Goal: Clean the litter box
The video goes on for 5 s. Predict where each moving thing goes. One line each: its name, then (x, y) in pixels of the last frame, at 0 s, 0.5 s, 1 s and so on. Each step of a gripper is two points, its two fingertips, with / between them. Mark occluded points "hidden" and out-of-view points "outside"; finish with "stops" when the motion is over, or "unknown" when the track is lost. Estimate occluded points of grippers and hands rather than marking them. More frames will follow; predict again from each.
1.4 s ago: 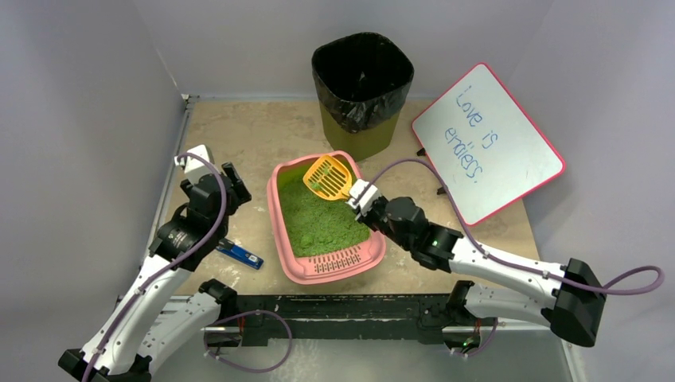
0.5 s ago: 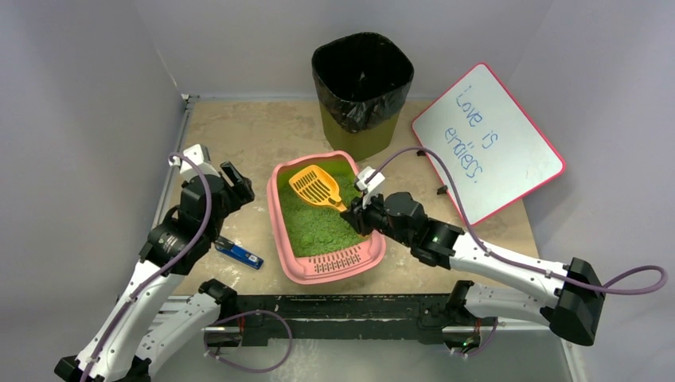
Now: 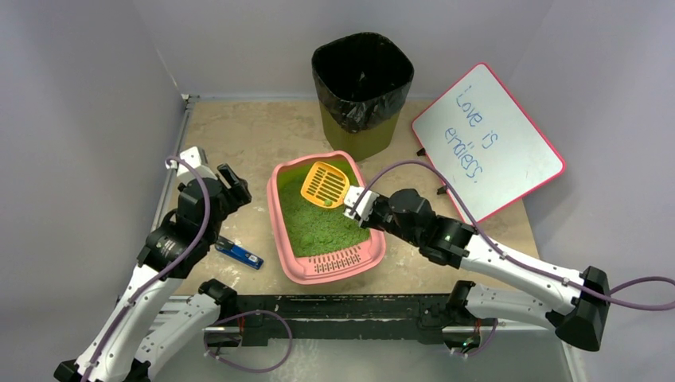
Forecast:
yellow slotted litter scoop: (332, 189) (339, 154) (346, 119) (366, 76) (379, 54) (382, 51) (394, 52) (359, 102) (343, 167) (328, 207) (326, 196)
green litter clump: (328, 203) hidden hidden hidden (359, 66) hidden hidden hidden hidden hidden hidden
robot's right gripper: (359, 204)/(361, 199) (374, 188)/(375, 183) (368, 146)/(370, 140) (398, 89)/(401, 83) (400, 64)/(399, 58) (400, 60)/(398, 55) (412, 67)/(413, 61) (384, 119)/(387, 113) (359, 193)/(359, 187) (342, 205)/(343, 200) (341, 194)/(342, 190)

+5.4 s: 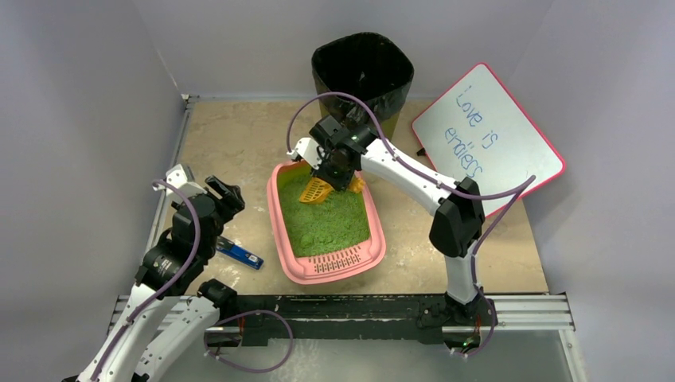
yellow slotted litter scoop: (324, 188) (323, 189) (319, 187) (312, 186) (308, 190) (306, 193) stops
robot's left gripper: (217, 198)/(237, 187) (221, 199)/(240, 188) (220, 200)/(239, 188) (221, 200)/(241, 188) (237, 200)/(255, 190) (245, 198)/(263, 188) stops
robot's right gripper: (337, 188)/(339, 183) (336, 189)/(338, 184) (336, 188)/(337, 184) (325, 187)/(326, 183) (321, 191)/(322, 187) (321, 195)/(322, 191) (321, 196)/(322, 192) (323, 202)/(325, 198) (317, 203)/(320, 199) stops

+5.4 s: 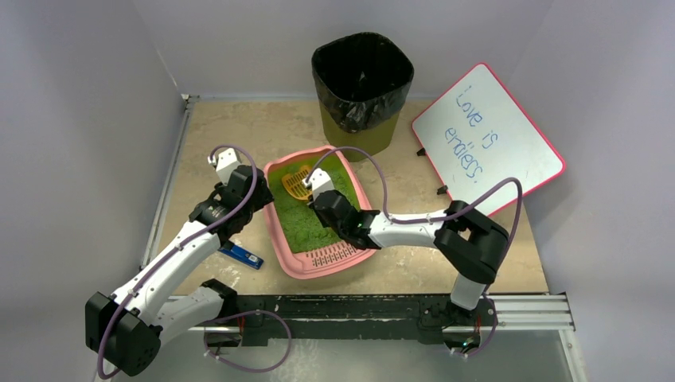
yellow slotted litter scoop: (304, 189) (307, 189) (311, 186) (316, 185) (321, 189) (326, 185) (330, 181) (332, 158) (337, 117) (358, 83) (391, 62)
green litter clump: (296, 174) (302, 173) (306, 174) (315, 181) (328, 189) (332, 185) (337, 182) (337, 160) (342, 118) (347, 92) hidden
robot's left gripper: (247, 199)/(265, 190) (246, 199)/(264, 190) (245, 201)/(263, 193) (243, 196)/(262, 187) (242, 196)/(262, 187) (242, 197)/(262, 189) (241, 196)/(261, 188) (245, 197)/(264, 189) (254, 201)/(271, 195) (266, 204)/(279, 201) (268, 207)/(279, 204)
robot's right gripper: (320, 205)/(324, 203) (322, 207)/(326, 204) (327, 204)/(330, 201) (332, 207)/(336, 204) (346, 213)/(349, 208) (351, 214)/(353, 209) (354, 201)/(357, 197) (357, 179)/(361, 174) (363, 134)/(367, 130) (387, 88)/(392, 84) (412, 76)/(416, 71)

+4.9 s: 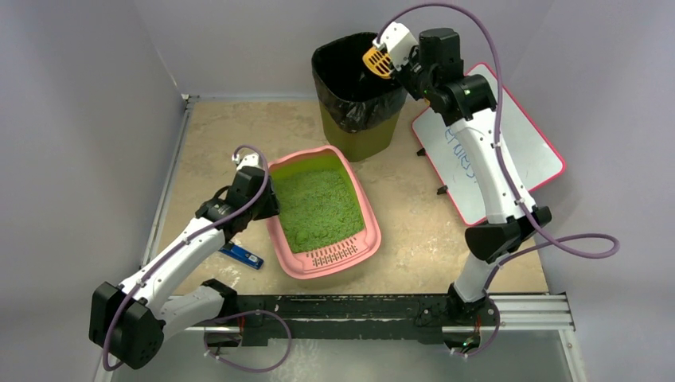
yellow slotted litter scoop: (387, 66) (404, 46) (409, 41) (416, 47) (422, 73) (427, 92) (429, 116) (429, 122) (428, 124) stops
pink litter box with green litter: (321, 212) (321, 212) (321, 212) (326, 211) (330, 214) (337, 222) (344, 229) (350, 230) stops
green litter clump: (302, 236) (302, 236) (302, 236) (305, 233) (307, 233) (311, 233) (316, 231) (322, 226) (326, 222) stops
robot's left gripper: (268, 207)/(279, 204) (269, 207)/(279, 204) (271, 206)/(281, 205) (277, 201)/(286, 201) (284, 199)/(293, 202) (299, 198)/(307, 203) (313, 194)/(319, 201) (331, 185)/(335, 191) (334, 175)/(344, 186) (299, 175)/(317, 180) (296, 200)/(311, 209)
robot's right gripper: (409, 78)/(413, 74) (419, 62)/(421, 56) (424, 59)/(426, 53) (438, 77)/(443, 71) (444, 105)/(449, 100) (445, 127)/(451, 123) (447, 147)/(453, 144) (444, 154)/(450, 150) stops

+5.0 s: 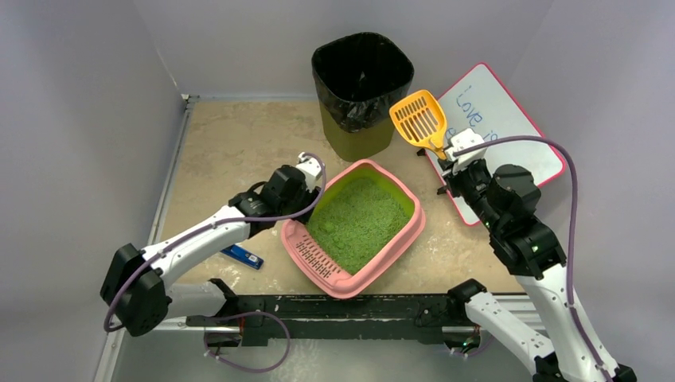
yellow slotted litter scoop: (424, 127) (426, 127) (425, 131) (418, 139) (408, 150) (394, 178) (377, 199) (379, 211) (372, 214) (362, 217) (351, 219)
robot's left gripper: (296, 200)/(312, 209) (311, 203)/(316, 210) (323, 192)/(326, 200) (325, 176)/(331, 194) (296, 166)/(319, 179) (257, 188)/(286, 186) (248, 193)/(276, 190) (250, 198)/(278, 196) (248, 198)/(276, 197) (247, 198)/(275, 196) (255, 203)/(279, 201)
robot's right gripper: (440, 157)/(446, 153) (442, 158)/(448, 154) (441, 161)/(447, 157) (440, 167)/(445, 163) (429, 173)/(433, 169) (423, 189)/(425, 183) (402, 200)/(402, 195) (398, 206)/(397, 201) (388, 208)/(387, 203) (380, 212)/(379, 207) (368, 220)/(368, 215)

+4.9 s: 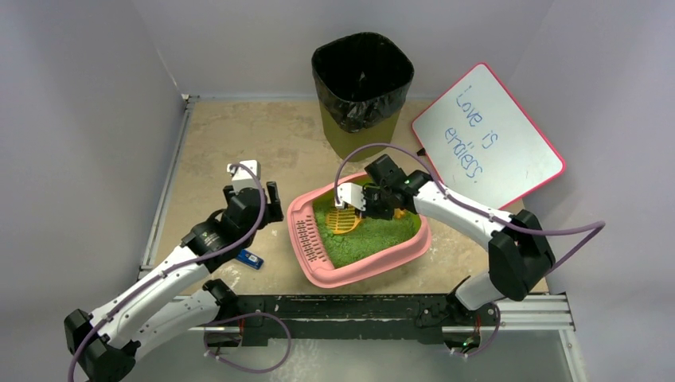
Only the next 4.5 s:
yellow slotted litter scoop: (352, 218) (347, 222) (357, 207) (360, 215) (358, 208) (362, 198) (366, 189) (369, 189) (367, 194) (369, 189)
green litter clump: (332, 218) (331, 219) (343, 208) (347, 218) (345, 211) (348, 200) (354, 188) (358, 185) (359, 189) (371, 182)
robot's left gripper: (253, 202)/(278, 200) (256, 206)/(278, 203) (256, 208)/(279, 206) (256, 207)/(278, 205) (248, 201)/(278, 201) (240, 198)/(270, 197) stops
robot's right gripper: (371, 217)/(371, 212) (363, 224)/(364, 219) (380, 211)/(381, 207) (386, 222)/(386, 217) (384, 216)/(386, 211) (387, 211)/(389, 206) (390, 209)/(393, 205) (388, 213)/(391, 210) (383, 219)/(386, 216) (392, 211)/(395, 207)

